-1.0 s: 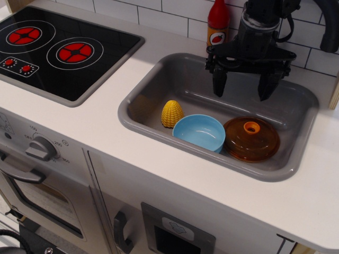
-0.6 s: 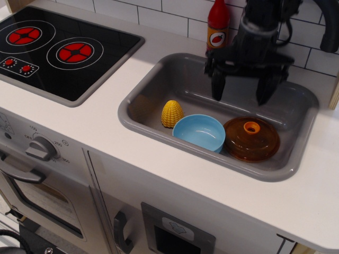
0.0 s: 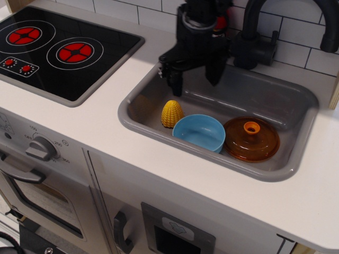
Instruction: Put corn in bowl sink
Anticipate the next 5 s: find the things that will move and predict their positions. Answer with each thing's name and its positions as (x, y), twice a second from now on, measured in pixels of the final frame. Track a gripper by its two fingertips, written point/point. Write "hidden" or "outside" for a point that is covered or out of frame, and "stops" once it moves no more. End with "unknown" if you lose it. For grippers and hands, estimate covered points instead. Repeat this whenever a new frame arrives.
yellow toy corn: (172, 114) (172, 114) (172, 114) (175, 113) (181, 102) (187, 89) (194, 90) (200, 112) (194, 138) (195, 140) (195, 140)
black robot gripper: (177, 96)/(214, 85) (171, 96)/(206, 84) (165, 111)/(198, 99) (164, 123)/(190, 112) (170, 115)/(194, 104) (176, 103)/(201, 91) (182, 104)/(208, 93) (187, 125)/(214, 116) (180, 138)/(212, 128) (182, 135)/(219, 123) (180, 124)/(216, 112)

